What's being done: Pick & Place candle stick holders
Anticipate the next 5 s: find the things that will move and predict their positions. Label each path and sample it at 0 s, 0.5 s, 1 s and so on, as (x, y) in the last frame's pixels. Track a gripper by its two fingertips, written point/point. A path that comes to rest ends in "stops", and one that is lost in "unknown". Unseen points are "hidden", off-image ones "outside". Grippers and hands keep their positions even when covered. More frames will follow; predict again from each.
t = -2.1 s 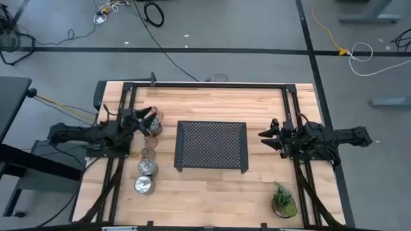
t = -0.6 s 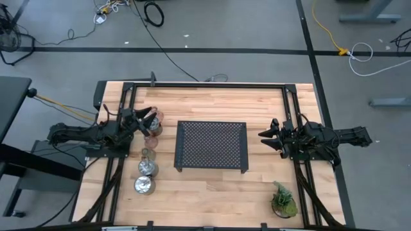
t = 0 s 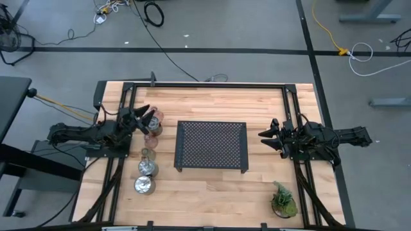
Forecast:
robot's left gripper: (150, 105)/(155, 110) (137, 91)/(140, 94) (130, 76)/(139, 79) (151, 90)/(161, 92) (152, 102)/(163, 104) (150, 106)/(160, 108) stops

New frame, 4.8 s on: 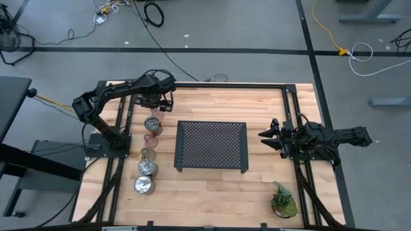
pink glass candlestick holder: (157, 115) (157, 115) (157, 115) (157, 115) (157, 115) (157, 115) (157, 115) (157, 111) (164, 97) (183, 99) (194, 115)
robot's left gripper: (150, 107)/(160, 109) (150, 108)/(159, 110) (150, 111)/(159, 114) (151, 111)/(158, 113) (151, 112)/(157, 114) (151, 112)/(157, 114) (151, 113)/(157, 115) (148, 107)/(154, 110) (157, 89)/(164, 92) (174, 98)/(180, 101) (184, 112)/(189, 116)
robot's right gripper: (260, 141)/(258, 135) (260, 141)/(258, 135) (260, 141)/(258, 135) (260, 141)/(258, 135) (260, 141)/(258, 135) (260, 141)/(258, 135) (261, 135)/(260, 130) (269, 124)/(267, 119) (266, 120)/(265, 116) (251, 108)/(254, 102) (219, 114)/(223, 103)

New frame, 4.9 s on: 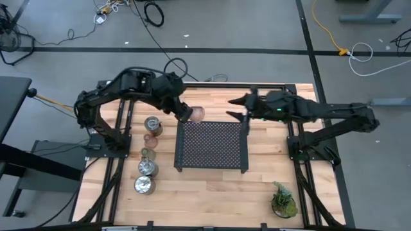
pink glass candlestick holder: (195, 114) (191, 121) (191, 120) (191, 120) (192, 120) (193, 120) (200, 116) (224, 112) (243, 117) (234, 132) (235, 129)
robot's left gripper: (184, 110)/(189, 114) (180, 113)/(184, 119) (180, 112)/(184, 118) (182, 113)/(185, 119) (183, 114)/(187, 120) (184, 114)/(188, 120) (184, 110)/(188, 119) (176, 100)/(181, 108) (166, 86)/(172, 94) (165, 77)/(172, 84) (167, 77)/(174, 84)
robot's right gripper: (225, 112)/(227, 103) (199, 123)/(204, 106) (189, 127)/(195, 110) (184, 127)/(191, 110) (184, 123)/(191, 111) (184, 124)/(190, 113) (189, 122)/(194, 112) (217, 112)/(223, 103) (240, 115)/(243, 112) (229, 129)/(232, 125) (229, 125)/(232, 121)

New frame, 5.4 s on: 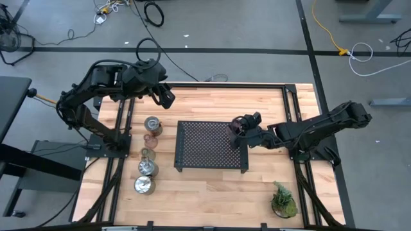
robot's left gripper: (168, 77)/(174, 84) (168, 77)/(175, 84) (169, 77)/(176, 84) (169, 77)/(176, 84) (169, 77)/(176, 84) (157, 84)/(164, 90) (143, 104)/(150, 108) (144, 115)/(151, 118) (142, 114)/(153, 118) (144, 123)/(157, 125) (146, 122)/(158, 125)
robot's right gripper: (229, 125)/(232, 122) (228, 125)/(231, 122) (226, 125)/(232, 120) (226, 127)/(231, 121) (224, 126)/(231, 118) (231, 114)/(239, 105) (239, 106)/(247, 97) (239, 107)/(246, 97) stops

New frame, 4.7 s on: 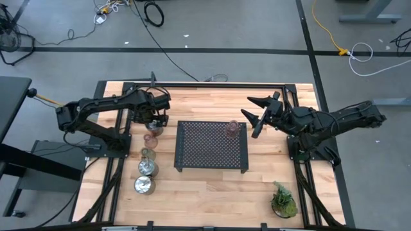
tin can with orange label: (153, 126) (153, 126) (153, 126) (153, 126) (153, 126) (153, 126) (154, 126) (154, 125) (153, 124) (158, 118) (166, 117)
robot's left gripper: (145, 123)/(157, 125) (144, 121)/(157, 124) (146, 120)/(158, 124) (146, 120)/(159, 124) (145, 120)/(160, 125) (145, 123)/(160, 128) (147, 123)/(161, 128) (146, 123)/(159, 128) (146, 125)/(159, 129) (150, 114)/(163, 119) (156, 110)/(169, 116)
robot's right gripper: (240, 110)/(247, 99) (240, 110)/(247, 99) (240, 109)/(247, 99) (241, 109)/(247, 99) (241, 109)/(247, 99) (241, 109)/(247, 99) (240, 110)/(246, 100) (241, 109)/(247, 99) (241, 108)/(248, 98) (238, 113)/(244, 103) (219, 124)/(222, 113)

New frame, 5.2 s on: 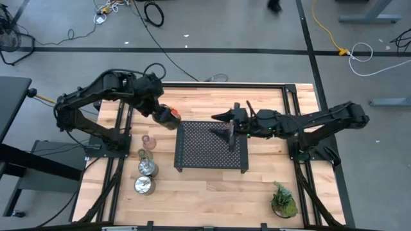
tin can with orange label: (168, 118) (176, 129) (188, 132) (195, 128) (200, 131) (200, 131) (200, 131) (207, 129) (227, 126) (240, 130) (246, 145)
robot's left gripper: (158, 114)/(170, 121) (166, 125)/(176, 133) (179, 128)/(187, 137) (188, 125)/(197, 133) (193, 129)/(201, 137) (190, 131)/(198, 139) (189, 131)/(196, 139) (191, 126)/(198, 134) (186, 112)/(191, 121) (182, 102)/(185, 114) (184, 98)/(187, 109)
robot's right gripper: (209, 130)/(211, 118) (205, 128)/(207, 117) (205, 125)/(212, 114) (204, 139)/(208, 124) (201, 144)/(205, 129) (190, 147)/(194, 131) (190, 144)/(194, 130) (194, 141)/(198, 127) (220, 132)/(223, 116) (234, 140)/(245, 127) (236, 155)/(245, 144)

